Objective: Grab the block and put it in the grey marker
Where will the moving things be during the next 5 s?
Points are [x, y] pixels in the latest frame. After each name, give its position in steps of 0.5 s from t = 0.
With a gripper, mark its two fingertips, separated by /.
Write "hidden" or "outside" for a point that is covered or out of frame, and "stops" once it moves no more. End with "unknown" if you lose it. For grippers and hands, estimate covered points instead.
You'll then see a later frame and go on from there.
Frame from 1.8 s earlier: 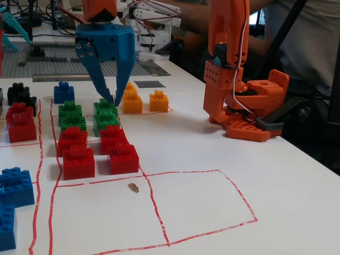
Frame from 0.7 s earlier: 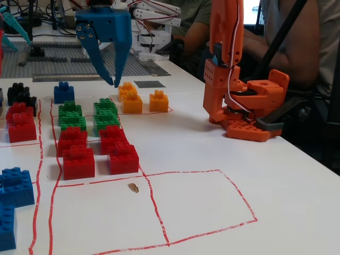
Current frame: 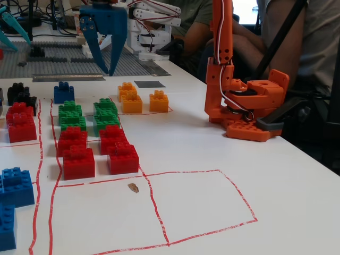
blue building block: [64, 93] [64, 93] [64, 93] [64, 93] [64, 93] [67, 92] [67, 93] [67, 94] [68, 94] [71, 94] [69, 74]
gripper: [113, 81]/[113, 81] [92, 82]/[92, 82] [89, 92]/[90, 86] [85, 99]/[86, 90] [84, 100]/[85, 92] [86, 101]/[86, 94] [86, 102]/[87, 95] [82, 105]/[81, 98] [81, 103]/[81, 98] [87, 103]/[86, 98] [77, 76]/[77, 71]

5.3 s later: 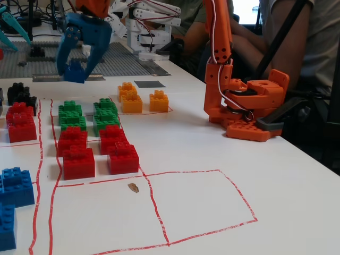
blue building block: [75, 72] [98, 52] [127, 48] [154, 62] [156, 77] stops
gripper: [88, 81]/[88, 76] [109, 63]/[108, 58] [136, 58]/[134, 52] [160, 69]/[158, 65] [163, 79]/[161, 76] [168, 82]/[165, 78] [172, 68]/[169, 65] [150, 60]/[150, 60] [129, 79]/[129, 79] [126, 96]/[126, 96] [128, 107]/[128, 107]

